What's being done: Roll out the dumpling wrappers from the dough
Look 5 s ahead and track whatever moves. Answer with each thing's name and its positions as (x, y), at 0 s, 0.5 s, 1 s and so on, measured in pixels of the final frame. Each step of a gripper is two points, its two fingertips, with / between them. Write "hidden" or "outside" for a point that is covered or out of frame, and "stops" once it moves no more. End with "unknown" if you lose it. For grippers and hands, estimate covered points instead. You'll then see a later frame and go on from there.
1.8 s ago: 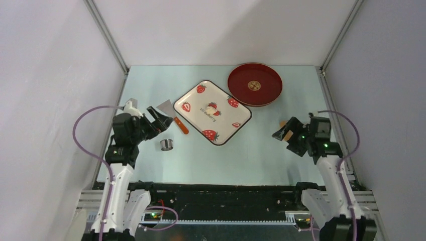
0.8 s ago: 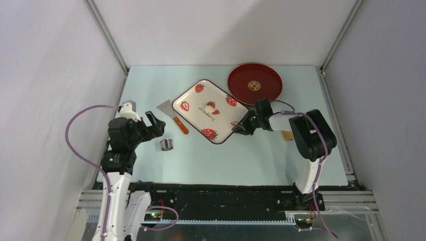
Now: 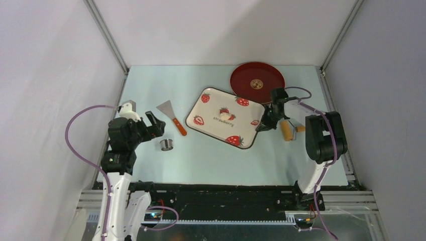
strawberry-print tray: (225, 118) (228, 132) (224, 138) (220, 140) stops
wooden dough roller: (296, 129) (296, 129) (296, 129) (296, 129) (296, 129) (296, 129) (296, 129) (294, 129) (287, 133) (281, 138) (278, 140)
white dough piece: (224, 116) (227, 131) (223, 138) (218, 140) stops
robot's left gripper: (146, 127)/(164, 122) (146, 127)/(164, 123) (147, 127)/(164, 123) (147, 127)/(164, 123) (147, 127)/(165, 123) (147, 127)/(165, 123) (149, 127)/(166, 123) (149, 128)/(166, 124) (149, 128)/(167, 124) (150, 128)/(167, 124) (156, 127)/(172, 125)
robot's right gripper: (258, 130)/(258, 130) (267, 137)/(267, 137) (262, 142)/(262, 142) (254, 138)/(254, 138) (251, 140)/(261, 140) (292, 123)/(300, 130) (298, 135)/(301, 141) (292, 135)/(292, 137) (277, 135)/(277, 135) (275, 146)/(276, 146) (275, 146)/(283, 151)

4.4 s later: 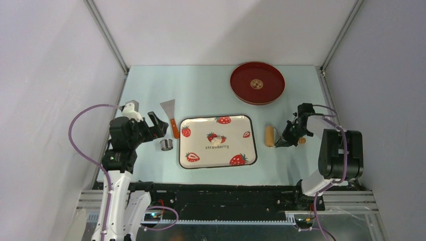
wooden dough roller: (281, 138) (278, 139) (277, 140) (275, 137) (274, 134) (274, 135) (273, 137) (273, 139) (274, 143) (274, 138) (258, 135)
robot's left gripper: (150, 128)/(167, 124) (154, 127)/(171, 125) (188, 133)/(204, 137) (249, 130)/(264, 140) (265, 131)/(279, 139) (270, 134)/(282, 139) (270, 137)/(279, 141) (268, 142)/(277, 146) (271, 149)/(271, 149) (269, 145)/(269, 145) (261, 132)/(261, 132)
robot's right gripper: (276, 145)/(276, 145) (273, 147)/(281, 152) (285, 142)/(292, 150) (280, 135)/(287, 142) (282, 131)/(288, 137) (292, 130)/(297, 136) (293, 132)/(298, 138) (294, 131)/(298, 137) (293, 132)/(297, 138) (292, 126)/(299, 136) (291, 116)/(300, 126)

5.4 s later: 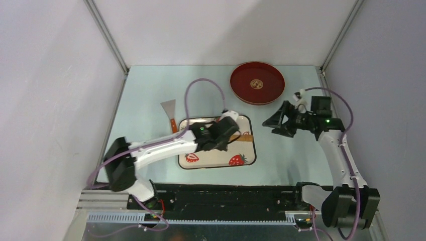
wooden dough roller: (230, 138) (208, 141) (206, 143) (205, 143) (203, 143) (202, 141) (200, 140) (200, 140) (201, 140) (205, 140) (229, 138)
robot's left gripper: (223, 142)/(223, 142) (205, 147)/(205, 147) (205, 149)/(205, 149) (204, 151)/(204, 151) (201, 152)/(201, 152) (198, 146)/(198, 146) (197, 146)/(197, 146) (198, 146)/(198, 146) (198, 146)/(198, 146) (191, 139)/(211, 147) (179, 141)/(195, 139)
robot's right gripper: (263, 124)/(272, 130) (225, 137)/(232, 142) (212, 142)/(217, 147) (207, 144)/(212, 148) (215, 137)/(223, 143) (212, 140)/(219, 146) (207, 141)/(214, 146) (205, 137)/(211, 143) (206, 140)/(209, 142) (212, 143)/(215, 145) (237, 134)/(241, 136)

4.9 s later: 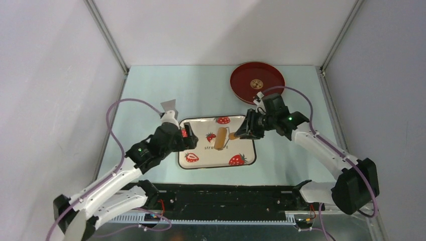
strawberry-print tray: (218, 141) (218, 141) (218, 141) (223, 144) (232, 148) stops
wooden dough roller: (228, 138) (239, 143) (241, 143) (244, 142) (248, 140) (247, 136) (239, 136) (234, 140) stops
white dough piece: (216, 141) (216, 141) (216, 141) (222, 144) (230, 148) stops
robot's left gripper: (181, 140)/(197, 138) (177, 147)/(188, 145) (176, 147)/(185, 146) (185, 146)/(187, 146) (195, 153)/(196, 153) stops
robot's right gripper: (235, 135)/(239, 136) (246, 140)/(250, 141) (248, 140)/(252, 142) (253, 139)/(257, 141) (256, 140)/(260, 142) (253, 134)/(258, 134) (243, 133)/(248, 131) (236, 137)/(241, 135) (236, 139)/(241, 136) (235, 140)/(239, 138) (233, 142)/(237, 139)

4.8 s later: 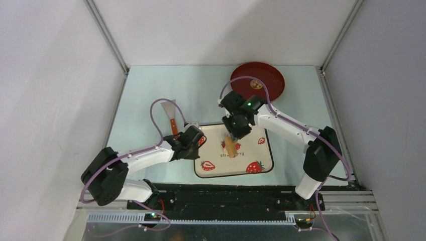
robot's right gripper: (233, 141)/(238, 139) (232, 143)/(237, 141) (232, 144)/(237, 141) (232, 144)/(236, 142) (231, 145)/(236, 143) (233, 143)/(238, 141) (241, 141)/(245, 140) (242, 140)/(247, 139) (240, 143)/(245, 142) stops

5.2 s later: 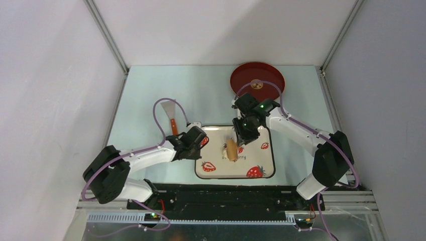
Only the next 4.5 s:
wooden dough roller: (235, 146) (236, 146) (238, 146) (239, 146) (240, 146) (241, 146) (244, 146) (252, 146) (247, 144) (243, 142)
robot's right gripper: (240, 145)/(245, 144) (243, 145)/(247, 144) (245, 145)/(250, 144) (246, 145)/(251, 144) (246, 145)/(251, 144) (247, 145)/(252, 144) (250, 145)/(255, 145) (257, 145)/(262, 145) (256, 137)/(261, 137) (243, 138)/(248, 137)

